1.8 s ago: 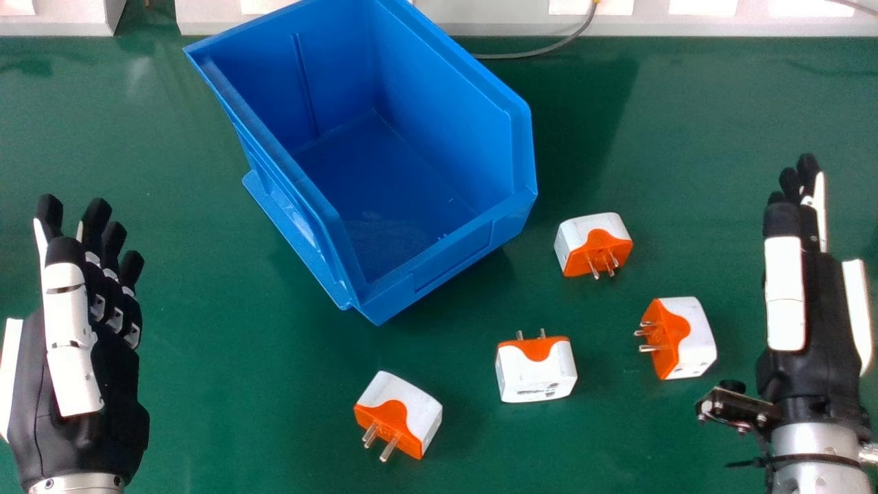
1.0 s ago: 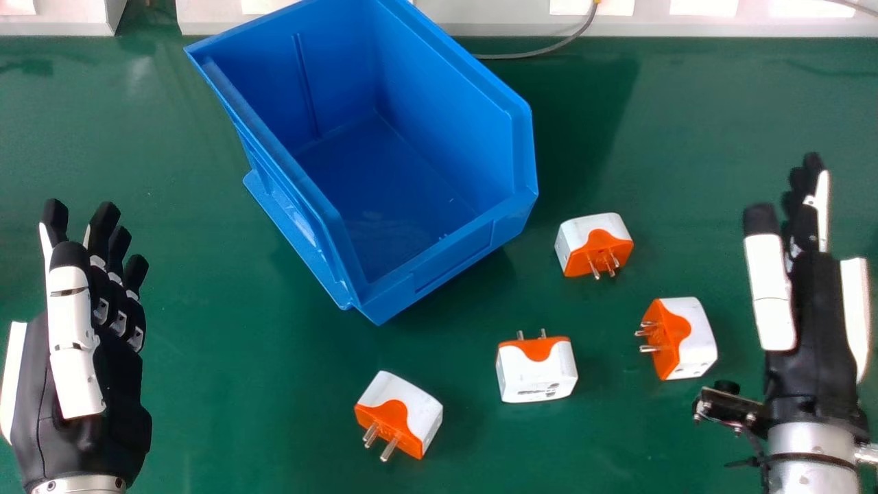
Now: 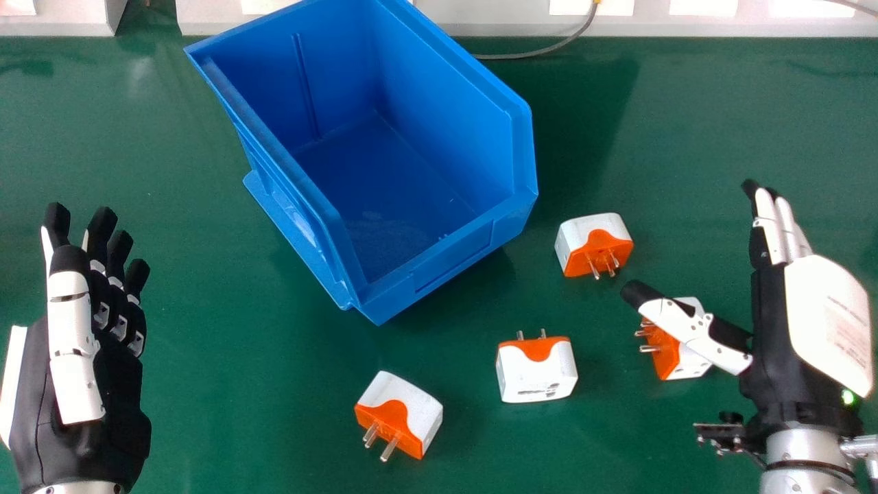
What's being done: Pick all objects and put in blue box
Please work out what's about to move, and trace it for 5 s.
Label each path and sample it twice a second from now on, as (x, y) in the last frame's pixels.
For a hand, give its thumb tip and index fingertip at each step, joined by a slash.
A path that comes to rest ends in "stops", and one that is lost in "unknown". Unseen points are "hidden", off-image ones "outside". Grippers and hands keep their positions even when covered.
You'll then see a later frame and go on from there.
white and orange plug adapter: (678, 338) (678, 338) (683, 323) (686, 311) (684, 309) (680, 308) (676, 298) (675, 277) (665, 276) (663, 284) (672, 292)
left robot hand: (70, 251)/(58, 209) (65, 252)/(53, 209) (68, 255)/(58, 211) (77, 254)/(67, 210) (82, 253)/(71, 210) stops
right robot hand: (628, 290)/(749, 185) (625, 343)/(727, 249) (641, 352)/(734, 264) (646, 345)/(736, 260) (644, 351)/(725, 264) (641, 354)/(714, 270) (640, 338)/(711, 257) (641, 310)/(705, 248) (663, 312)/(685, 243) (672, 316)/(674, 250) (678, 327)/(687, 258)

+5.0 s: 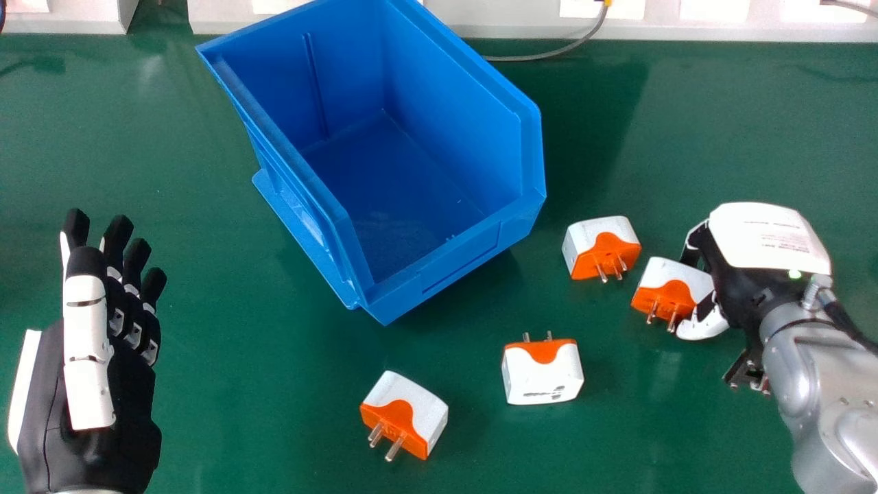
white and orange plug adapter: (672, 292) (667, 290) (663, 287) (658, 278) (656, 270) (676, 288) (684, 256) (663, 214) (544, 189) (442, 167) (409, 159)
right robot hand: (678, 327)/(687, 258) (662, 333)/(680, 245) (647, 339)/(673, 233) (632, 327)/(669, 236) (638, 308)/(666, 237) (674, 327)/(681, 252) (674, 308)/(690, 220) (643, 280)/(671, 177) (530, 257)/(550, 149) (436, 236)/(446, 125) (412, 222)/(413, 117)

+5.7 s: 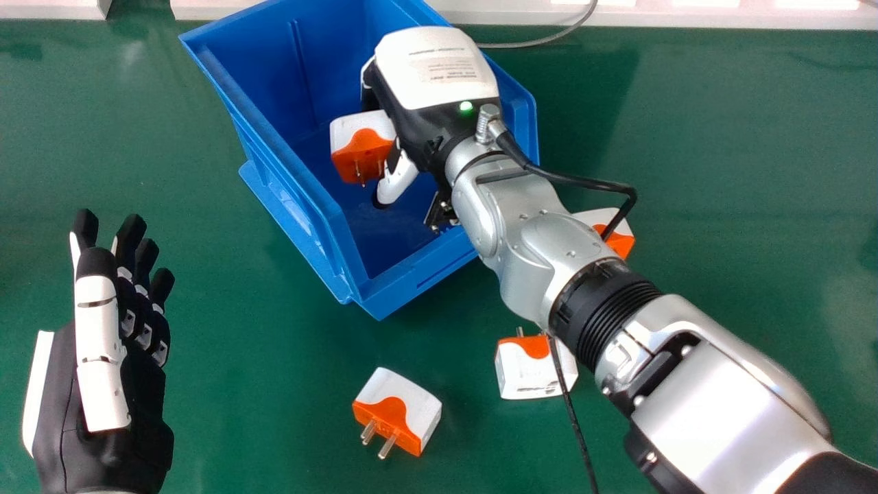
white and orange plug adapter: (364, 147) (373, 188) (406, 165) stops
white and orange plug adapter: (535, 368) (535, 368) (535, 368) (535, 368) (535, 368) (535, 368) (535, 368) (533, 368) (524, 352) (509, 312) (494, 271)
left robot hand: (96, 254)/(85, 214) (100, 242)/(89, 202) (106, 240)/(95, 202) (107, 247)/(100, 209) (110, 251)/(103, 212) (111, 249)/(104, 211) (111, 245)/(103, 206) (109, 244)/(101, 206) (106, 240)/(98, 202) (109, 237)/(99, 199) (111, 234)/(100, 197)
right robot hand: (379, 202)/(368, 107) (329, 185)/(325, 38) (320, 176)/(335, 25) (424, 247)/(457, 66) (495, 371)/(506, 212) (527, 426)/(524, 287) (525, 420)/(517, 294) (519, 413)/(507, 307) (507, 397)/(494, 315) (489, 362)/(479, 271) (470, 328)/(463, 228)

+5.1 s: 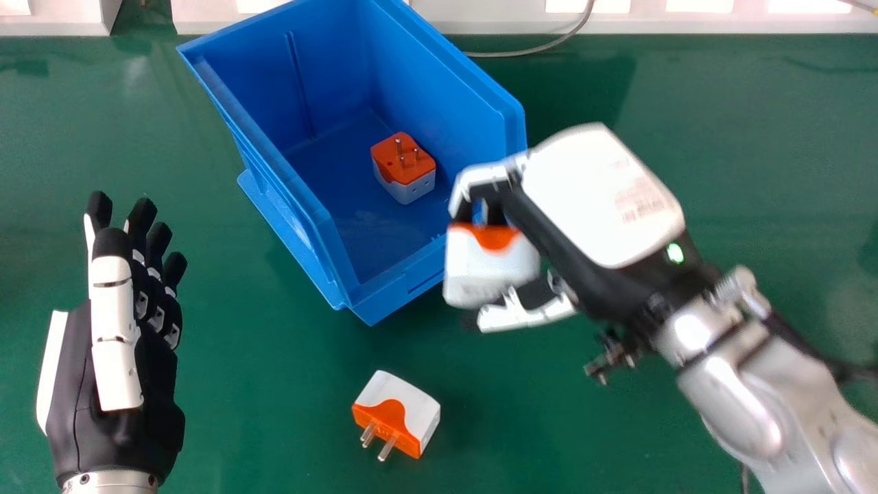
white and orange plug adapter: (491, 263) (411, 129) (355, 96) (347, 135) (330, 153) (313, 172) (310, 177) stops
left robot hand: (111, 233)/(100, 196) (115, 232)/(103, 194) (114, 237)/(99, 199) (110, 238)/(96, 199) (107, 235)/(93, 197) (105, 232)/(90, 194) (112, 220)/(97, 182) (117, 216)/(104, 179) (116, 221)/(105, 184) (115, 230)/(104, 191) (113, 236)/(102, 198)
right robot hand: (466, 321)/(460, 220) (392, 188)/(383, 83) (351, 149)/(333, 56) (359, 181)/(333, 89) (351, 196)/(324, 82) (343, 210)/(315, 74) (324, 192)/(297, 34) (370, 206)/(364, 31) (475, 252)/(503, 75) (580, 282)/(616, 127) (619, 286)/(621, 154)

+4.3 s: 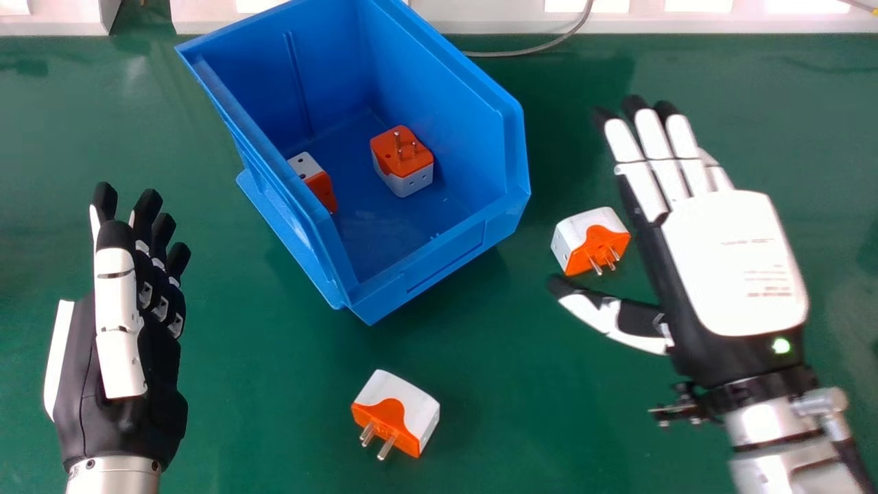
white and orange plug adapter: (594, 240) (594, 240) (594, 240) (594, 240) (594, 240) (592, 239) (581, 237) (567, 233) (553, 229) (558, 226) (594, 228)
left robot hand: (115, 226)/(104, 188) (115, 235)/(104, 196) (111, 238)/(100, 200) (105, 246)/(94, 208) (103, 252)/(91, 213) (104, 259)/(91, 221) (104, 262)/(89, 225) (104, 261)/(85, 224) (104, 261)/(81, 224) (103, 257)/(86, 220) (111, 247)/(100, 209)
right robot hand: (553, 284)/(601, 117) (621, 280)/(638, 141) (615, 296)/(597, 173) (628, 295)/(589, 184) (630, 291)/(584, 191) (623, 288)/(583, 197) (605, 283)/(576, 197) (580, 277)/(561, 195) (556, 270)/(546, 192) (562, 262)/(561, 187) (615, 258)/(605, 188)

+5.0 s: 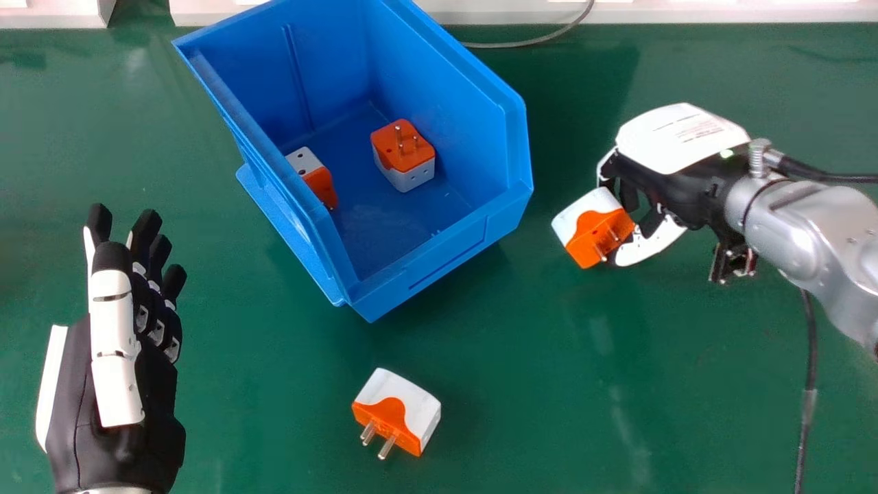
white and orange plug adapter: (594, 228) (608, 244) (592, 239) (523, 198) (424, 147) (381, 135) (373, 150) (357, 156) (394, 210) stops
left robot hand: (111, 247)/(100, 209) (112, 242)/(100, 204) (113, 239)/(100, 200) (116, 236)/(103, 198) (116, 237)/(102, 200) (116, 245)/(100, 208) (121, 254)/(104, 215) (119, 250)/(101, 213) (125, 242)/(106, 204) (125, 241)/(106, 202) (130, 251)/(109, 213)
right robot hand: (615, 258)/(605, 188) (637, 277)/(615, 201) (625, 273)/(598, 193) (559, 233)/(529, 147) (461, 183)/(429, 94) (418, 169)/(385, 84) (412, 181)/(376, 102) (392, 182)/(365, 110) (338, 174)/(320, 27) (363, 175)/(363, 8) (401, 284)/(409, 119)

